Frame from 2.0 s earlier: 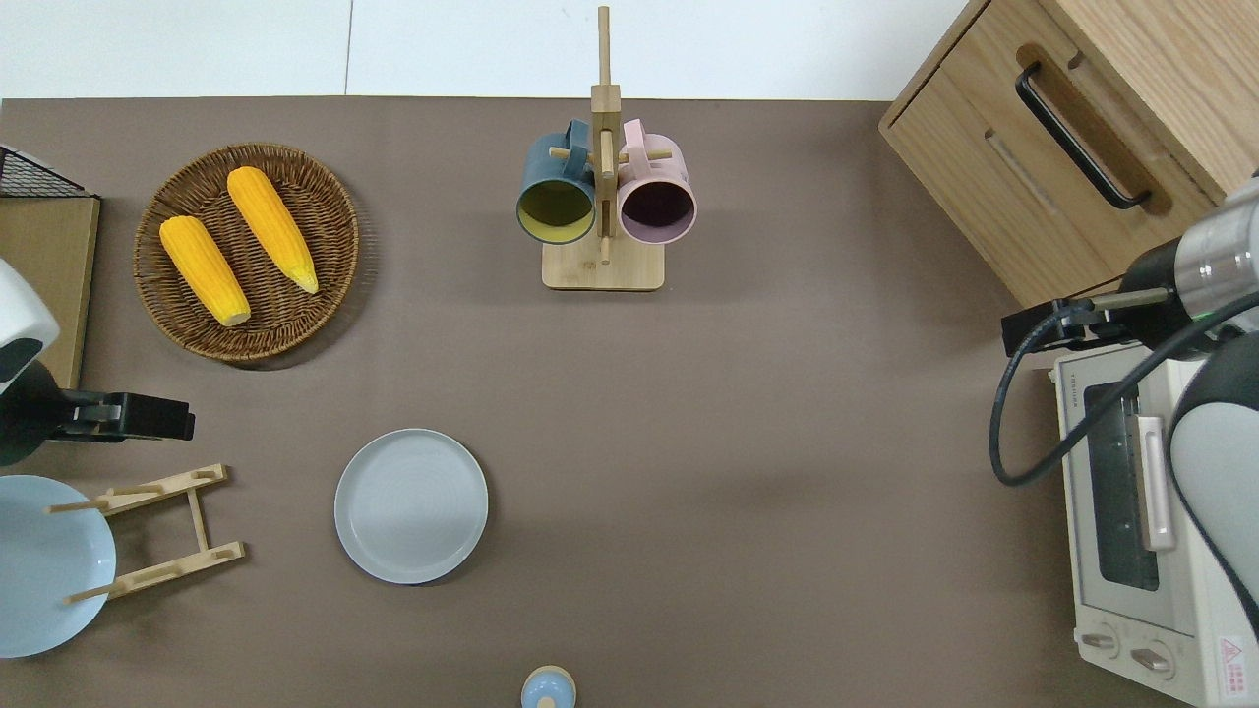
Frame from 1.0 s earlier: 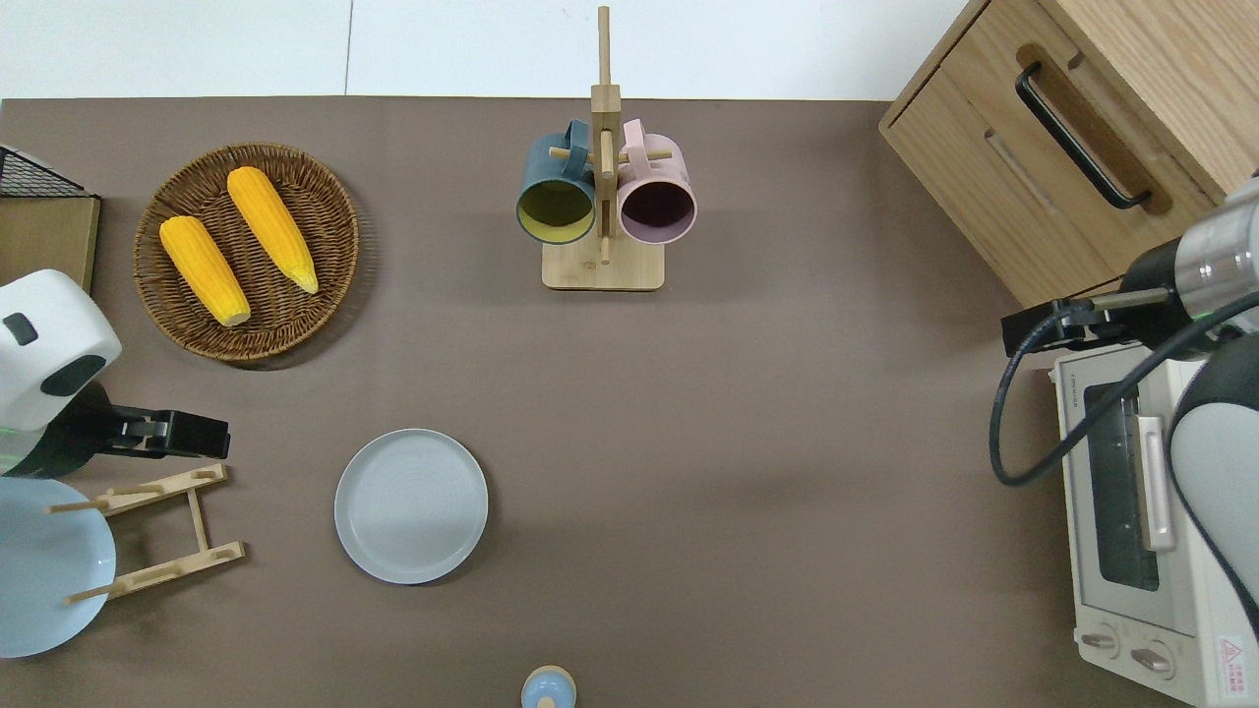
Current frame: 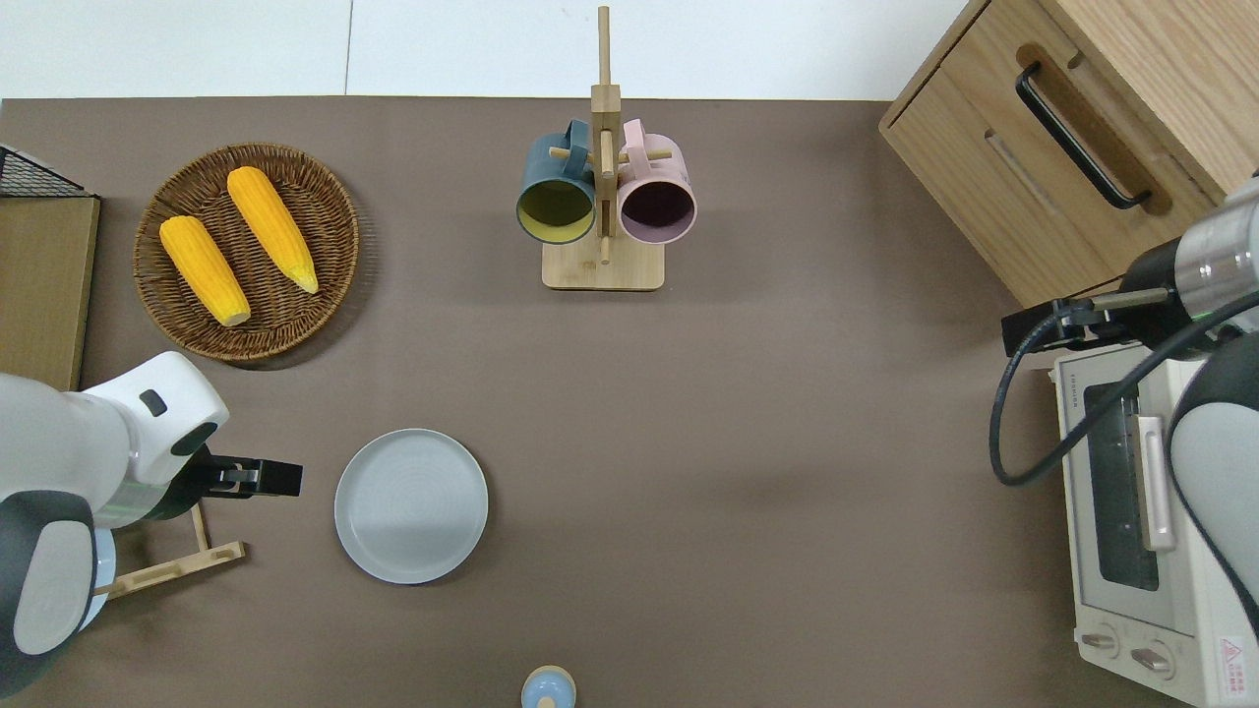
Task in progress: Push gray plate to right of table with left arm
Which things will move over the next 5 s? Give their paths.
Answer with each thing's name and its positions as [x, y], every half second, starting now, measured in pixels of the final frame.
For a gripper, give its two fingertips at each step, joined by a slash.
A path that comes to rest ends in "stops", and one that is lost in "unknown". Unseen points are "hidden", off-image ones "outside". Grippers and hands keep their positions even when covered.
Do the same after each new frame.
gray plate: [411, 505] [411, 505] [411, 505] [411, 505] [411, 505] [411, 505] [413, 505] [415, 505] [464, 502] [522, 498] [590, 492]
robot's left gripper: [289, 484]/[202, 481] [315, 498]/[232, 496] [334, 507]/[256, 505] [357, 511]/[284, 509] [372, 507]/[301, 506] [373, 506]/[304, 505] [351, 504]/[336, 504] [345, 502]/[344, 502] [385, 501]/[385, 501] [451, 500]/[451, 500] [519, 498]/[519, 498]

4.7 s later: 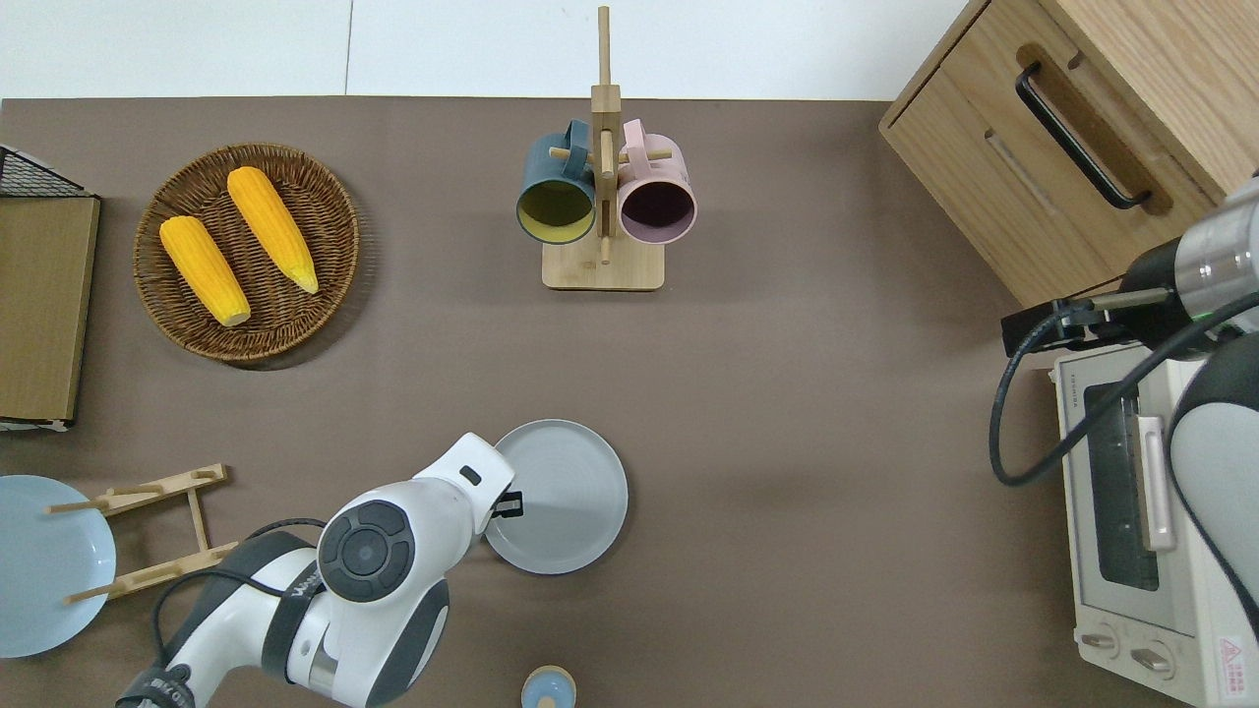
gray plate: [553, 496] [623, 488] [692, 489] [752, 486] [780, 481] stops
robot's left gripper: [481, 499]/[481, 499] [549, 498]/[548, 498] [616, 504]/[615, 504] [679, 506]/[679, 506] [711, 500]/[710, 500] [740, 490]/[697, 503] [745, 486]/[680, 507] [706, 472]/[638, 486] [635, 458]/[560, 467] [512, 457]/[429, 461] [385, 457]/[294, 456]

